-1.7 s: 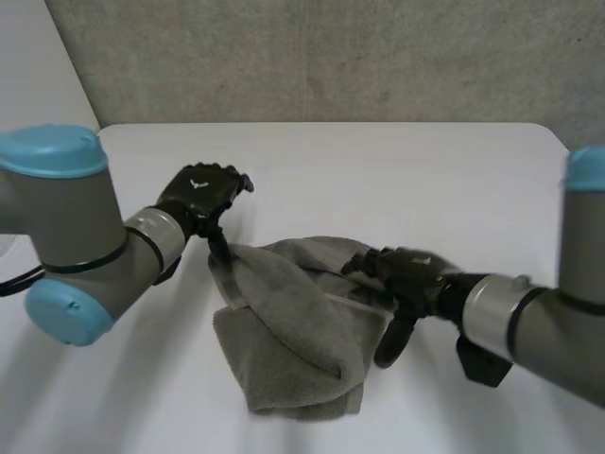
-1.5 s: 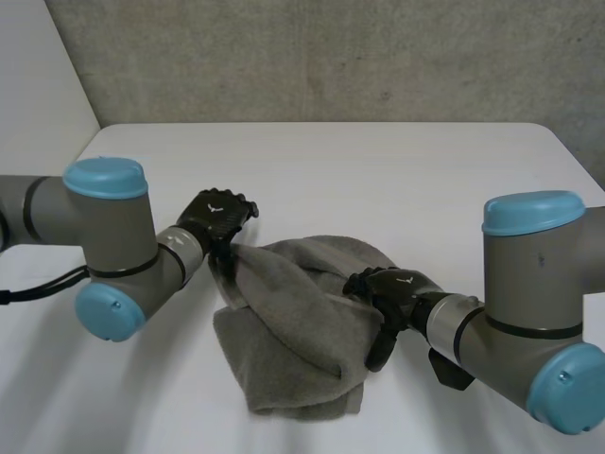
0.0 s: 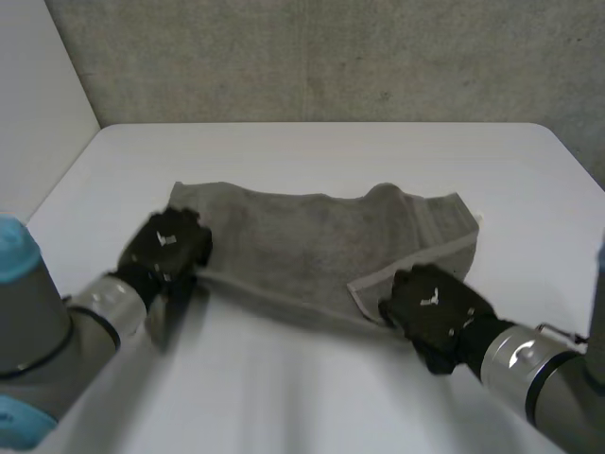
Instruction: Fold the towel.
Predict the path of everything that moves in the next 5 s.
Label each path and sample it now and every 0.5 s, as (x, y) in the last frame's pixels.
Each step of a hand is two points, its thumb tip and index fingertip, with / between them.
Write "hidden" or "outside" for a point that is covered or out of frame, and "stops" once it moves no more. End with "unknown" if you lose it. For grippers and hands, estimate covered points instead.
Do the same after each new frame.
grey towel: (312, 257) (310, 274) (310, 272) (310, 268) (320, 278) (321, 277) (323, 276) (324, 275) (324, 275) (325, 271) (329, 255)
left robot hand: (189, 280)/(205, 253) (181, 304)/(199, 268) (181, 308)/(199, 271) (180, 308)/(198, 271) (181, 310)/(199, 273) (175, 301)/(193, 268) (170, 293)/(186, 263) (168, 289)/(183, 262) (170, 291)/(185, 264) (172, 290)/(186, 264) (184, 291)/(197, 270)
right robot hand: (408, 339)/(384, 311) (414, 329)/(359, 258) (412, 324)/(360, 282) (417, 310)/(389, 289) (438, 326)/(406, 293) (439, 336)/(408, 303) (441, 346)/(410, 314) (440, 355)/(407, 323) (434, 361)/(399, 330) (436, 346)/(408, 318) (477, 286)/(460, 260)

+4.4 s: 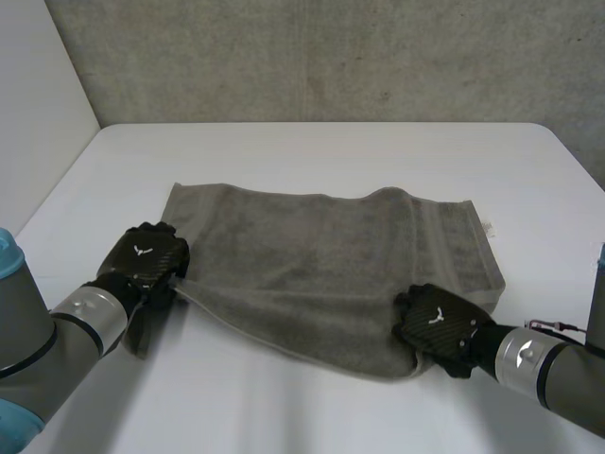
grey towel: (324, 274) (328, 259) (325, 268) (324, 271) (324, 268) (326, 214) (329, 149) (330, 125) (326, 242) (334, 253) (341, 263)
left robot hand: (169, 289)/(184, 263) (182, 291)/(195, 268) (190, 303)/(204, 280) (189, 304)/(202, 281) (185, 301)/(198, 279) (170, 227)/(181, 203) (151, 135)/(161, 108) (145, 104)/(156, 75) (177, 271)/(194, 242) (150, 267)/(168, 239) (123, 263)/(142, 236)
right robot hand: (428, 358)/(397, 330) (469, 298)/(450, 272) (446, 317)/(413, 279) (445, 342)/(408, 300) (452, 328)/(424, 297) (473, 245)/(451, 214) (498, 147)/(480, 112) (512, 109)/(495, 72) (489, 271)/(468, 241) (506, 271)/(480, 243) (522, 271)/(492, 245)

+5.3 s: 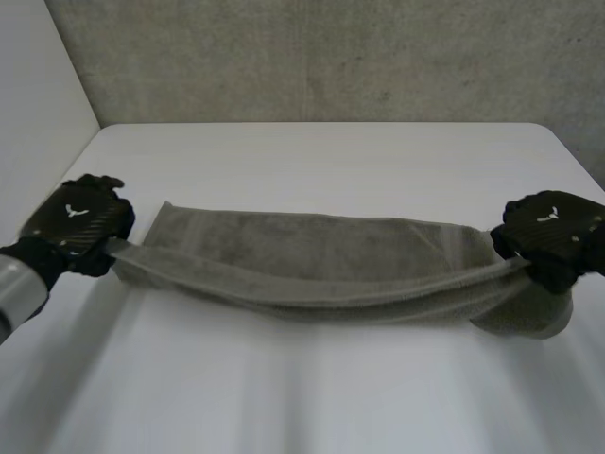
grey towel: (346, 270) (338, 264) (330, 259) (327, 257) (327, 256) (327, 250) (327, 253) (333, 253) (360, 256) (368, 263) (333, 268)
left robot hand: (107, 261)/(126, 234) (126, 252)/(143, 211) (145, 242)/(161, 188) (150, 236)/(167, 173) (150, 258)/(168, 193) (141, 264)/(160, 198) (132, 289)/(154, 218) (130, 300)/(154, 227) (128, 290)/(150, 215) (130, 263)/(149, 183) (157, 245)/(177, 159)
right robot hand: (532, 271)/(499, 247) (509, 261)/(472, 224) (485, 250)/(446, 201) (474, 220)/(439, 157) (472, 231)/(444, 166) (472, 238)/(453, 173) (491, 296)/(469, 224) (512, 302)/(498, 249) (529, 242)/(519, 211) (421, 228)/(401, 200) (266, 296)/(223, 235)

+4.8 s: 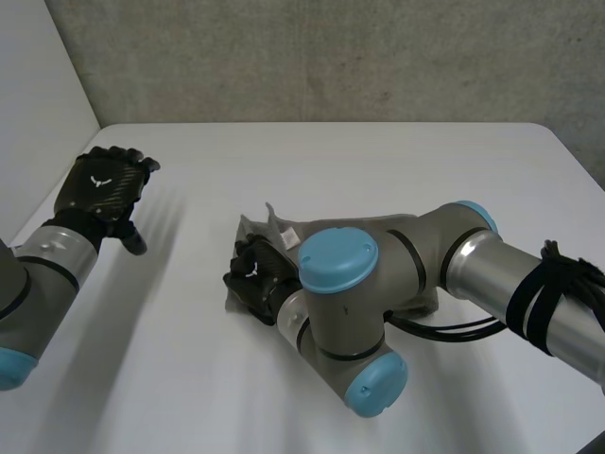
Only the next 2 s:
grey towel: (333, 266) (333, 268) (334, 268) (376, 289) (353, 294)
left robot hand: (140, 251)/(157, 167) (204, 259)/(228, 172) (237, 274)/(261, 188) (228, 275)/(249, 189) (222, 272)/(240, 185)
right robot hand: (251, 305)/(228, 280) (359, 306)/(323, 234) (429, 309)/(406, 259) (484, 316)/(465, 285) (342, 337)/(317, 303)

